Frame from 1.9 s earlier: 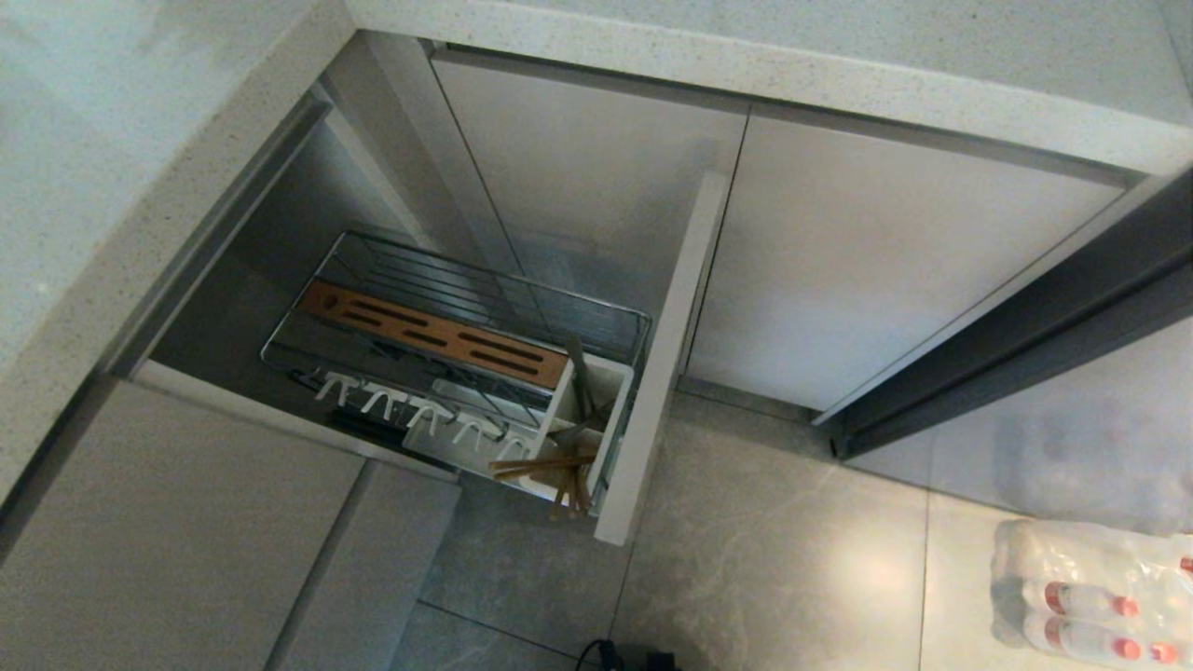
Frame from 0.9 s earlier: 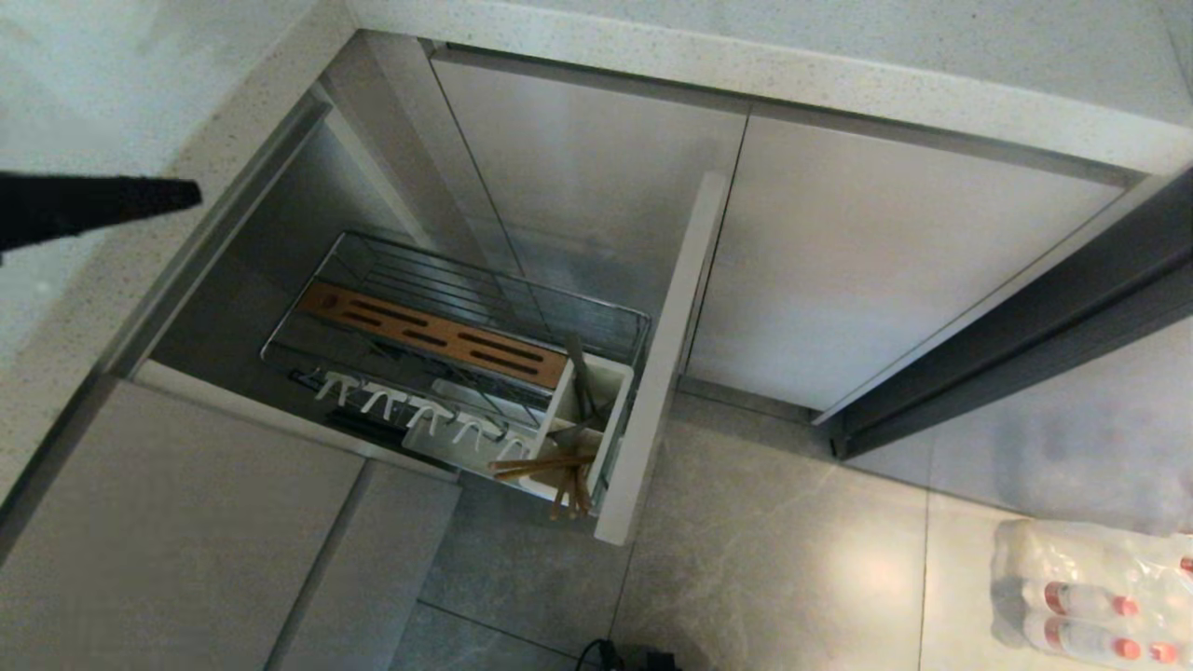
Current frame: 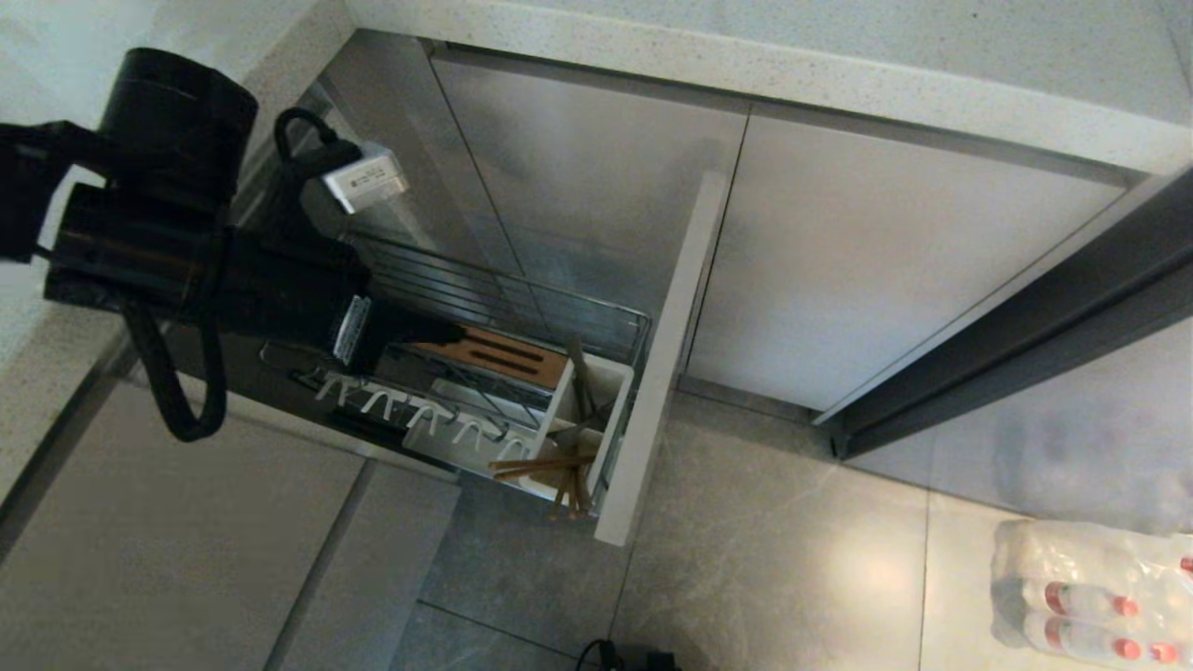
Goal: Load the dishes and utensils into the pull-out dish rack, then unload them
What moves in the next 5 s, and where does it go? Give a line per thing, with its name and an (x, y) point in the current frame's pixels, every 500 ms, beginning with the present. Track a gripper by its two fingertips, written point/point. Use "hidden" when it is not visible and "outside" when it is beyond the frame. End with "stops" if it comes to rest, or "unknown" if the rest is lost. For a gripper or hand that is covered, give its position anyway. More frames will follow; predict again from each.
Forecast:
metal spoon: (583, 397) (583, 397) (583, 397) (583, 397) (583, 397) (583, 397) (583, 397) (583, 397) (586, 391) (585, 379) (579, 362)
robot's left gripper: (457, 330)/(458, 331) (514, 348)/(515, 349) (540, 340)/(542, 341) (544, 325)/(579, 337) (549, 325)/(605, 339) (554, 333)/(619, 348) (554, 326)/(623, 340) (570, 329)/(611, 336) (590, 332)/(593, 333) (582, 323)/(584, 323) (574, 299)/(577, 299)

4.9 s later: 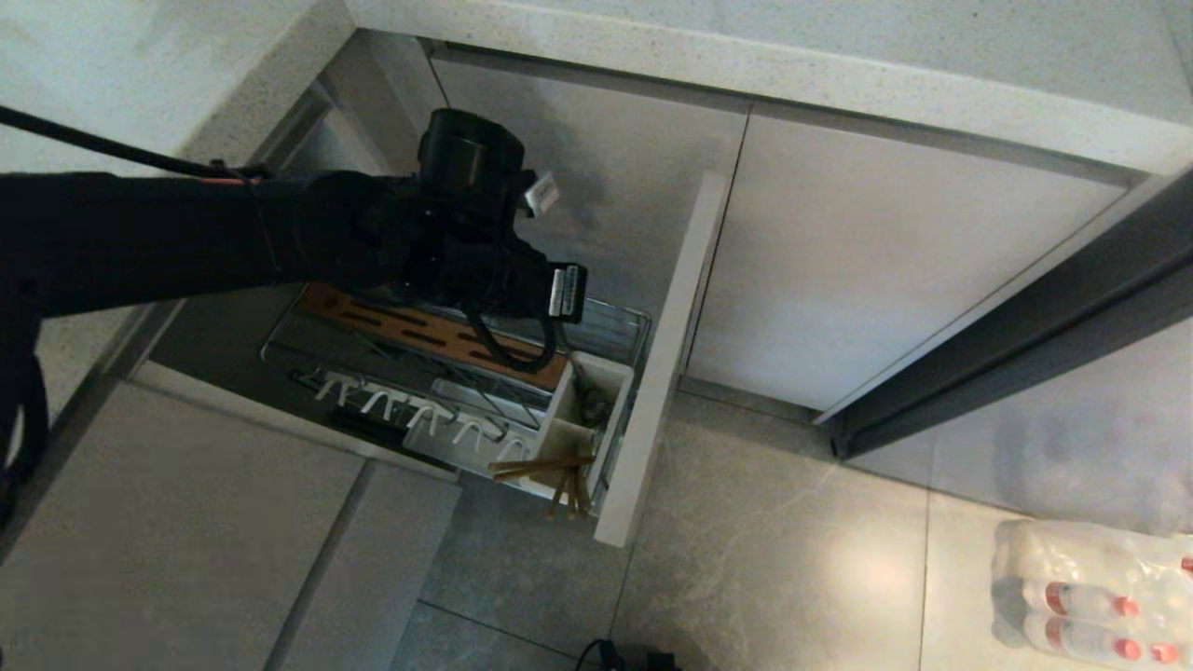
metal spoon: (580, 365) (571, 343) (554, 320) (533, 298) (495, 264) (413, 199) (258, 113) (75, 55) hidden hidden hidden
robot's left gripper: (575, 301)/(578, 301) (560, 267)/(563, 267) (536, 238)/(539, 238) (510, 209)/(513, 208) (466, 179)/(469, 179) (369, 89)/(373, 88) outside outside stops

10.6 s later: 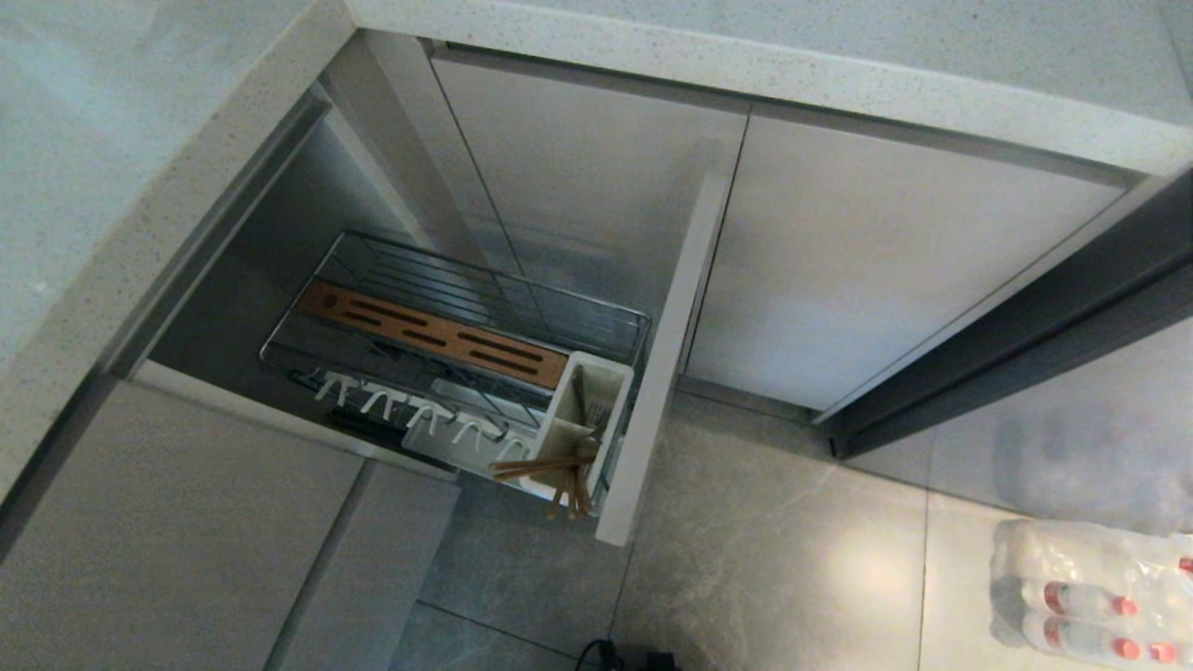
robot's left gripper: outside outside outside (78, 52)/(80, 50) (301, 254)/(303, 253) (420, 407)/(422, 407) (475, 462)/(477, 461) (472, 461)/(496, 456) (466, 481)/(535, 462) (463, 497)/(547, 474) (461, 511)/(551, 487)

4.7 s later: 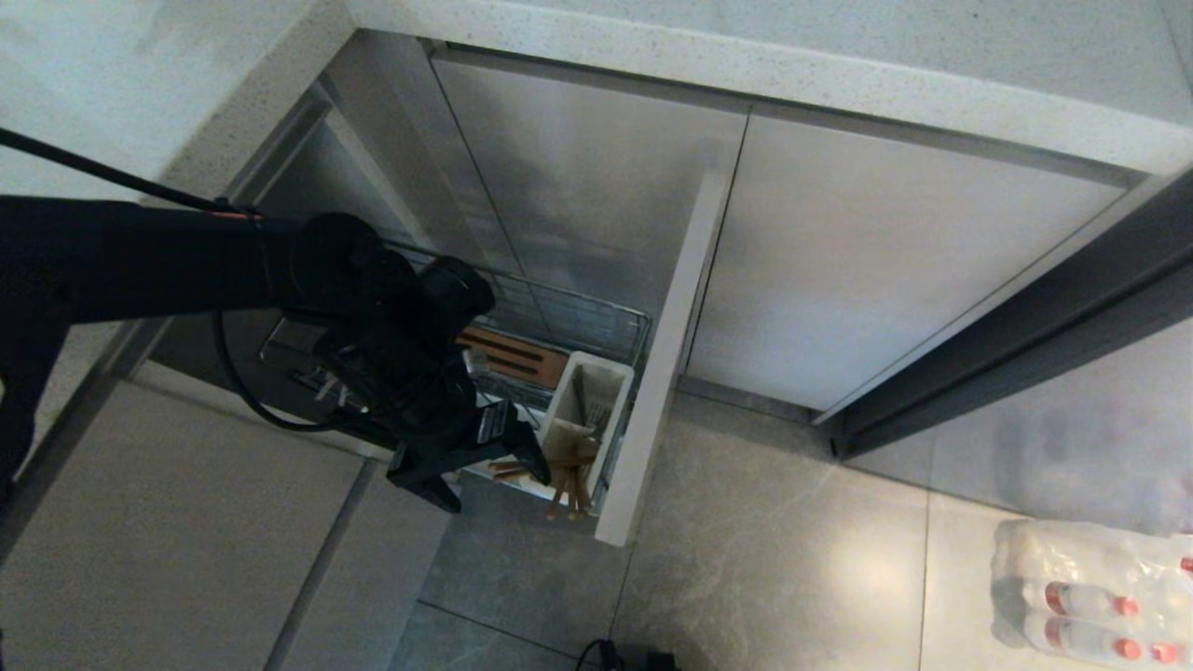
pair of wooden chopsticks: (541, 464) (541, 464) (541, 465) (541, 468) (536, 471) (530, 474) (529, 473) (526, 462) (519, 447) (509, 435) (493, 419)
robot's left gripper: (459, 505)/(545, 481) (466, 515)/(556, 489) (470, 525)/(560, 499) (473, 526)/(563, 500) (478, 527)/(553, 506) (508, 520)/(525, 515) (508, 522)/(526, 517) (500, 504)/(518, 499) (489, 483)/(508, 476) (476, 466)/(496, 459) (451, 436)/(460, 432)

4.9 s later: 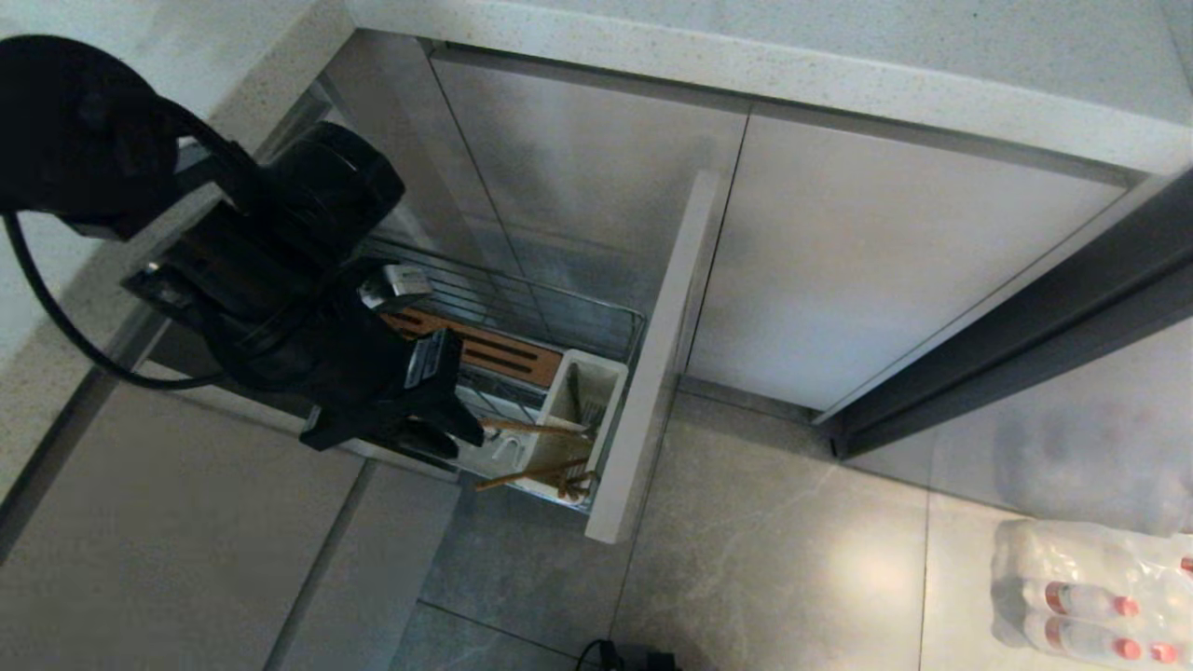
pair of wooden chopsticks: (500, 425) (476, 404) (452, 383) (405, 337) (294, 241) (141, 107) (28, 17) hidden hidden hidden hidden
robot's left gripper: (459, 446)/(474, 440) (429, 419)/(438, 416) (403, 402)/(413, 398) (349, 363)/(359, 358) (221, 304)/(229, 296) outside outside outside stops

